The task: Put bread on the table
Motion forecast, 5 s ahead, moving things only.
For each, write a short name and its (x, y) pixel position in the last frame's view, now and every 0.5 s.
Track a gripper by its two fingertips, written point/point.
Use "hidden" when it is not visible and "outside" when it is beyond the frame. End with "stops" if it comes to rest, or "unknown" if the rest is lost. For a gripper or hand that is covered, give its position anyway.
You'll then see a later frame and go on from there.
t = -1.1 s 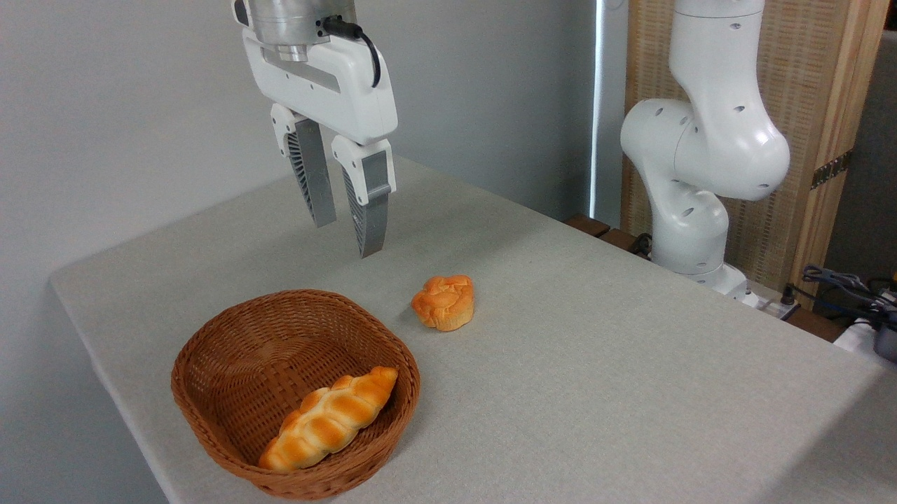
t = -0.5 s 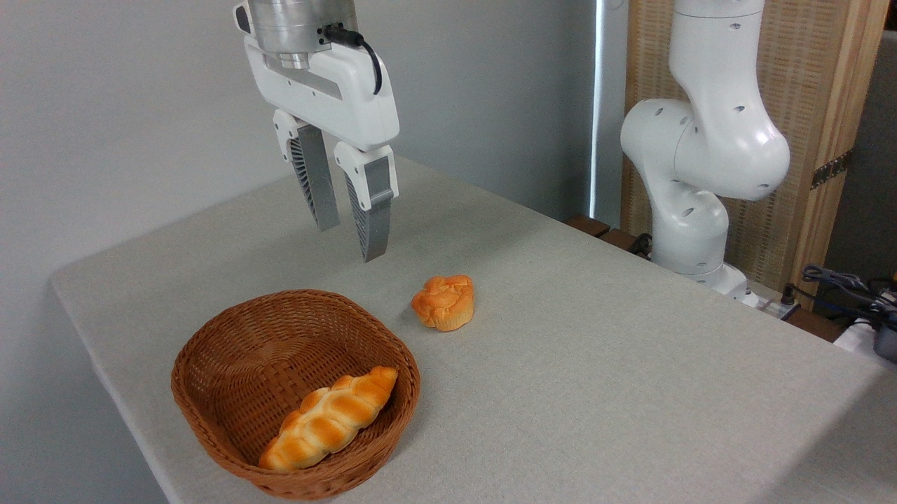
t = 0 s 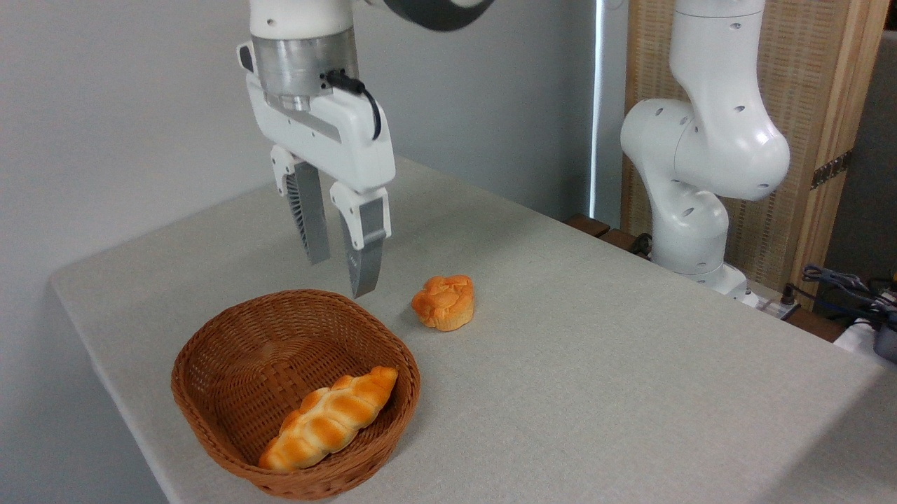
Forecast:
long braided bread: (329, 419) (329, 419) (329, 419) (329, 419) (329, 420) (329, 421) (320, 395) (312, 368) (368, 344) (442, 322) (504, 311)
robot gripper: (318, 260)/(364, 293) (311, 332)/(356, 370) (318, 375)/(360, 416) (320, 389)/(362, 428) (322, 393)/(357, 428) (324, 396)/(353, 427) (317, 367)/(344, 393) (311, 338)/(335, 360) (367, 316)/(390, 336) (438, 297)/(460, 315) (493, 283)/(516, 302)

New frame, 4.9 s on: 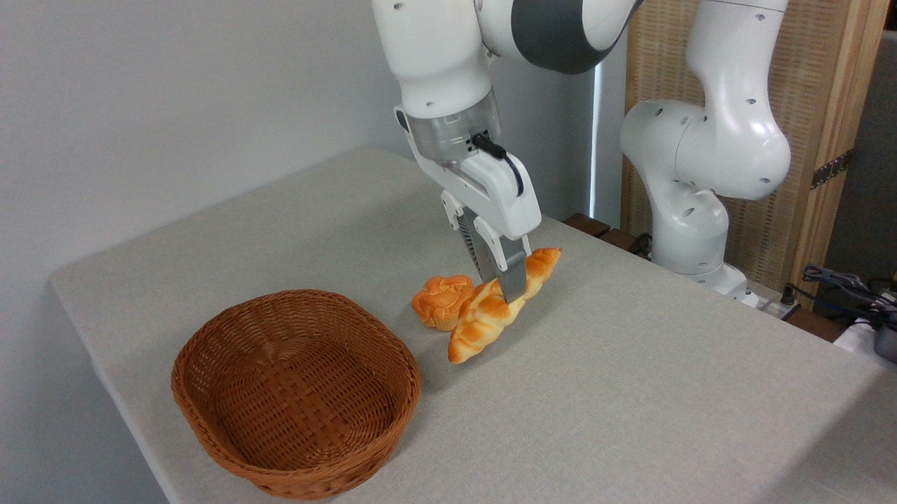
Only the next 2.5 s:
long braided bread: (500, 304) (520, 340) (530, 357) stops
robot gripper: (495, 281)/(516, 298) (484, 290)/(517, 318) (462, 277)/(498, 309) (373, 228)/(417, 256) (315, 204)/(359, 233) (314, 204)/(356, 234)

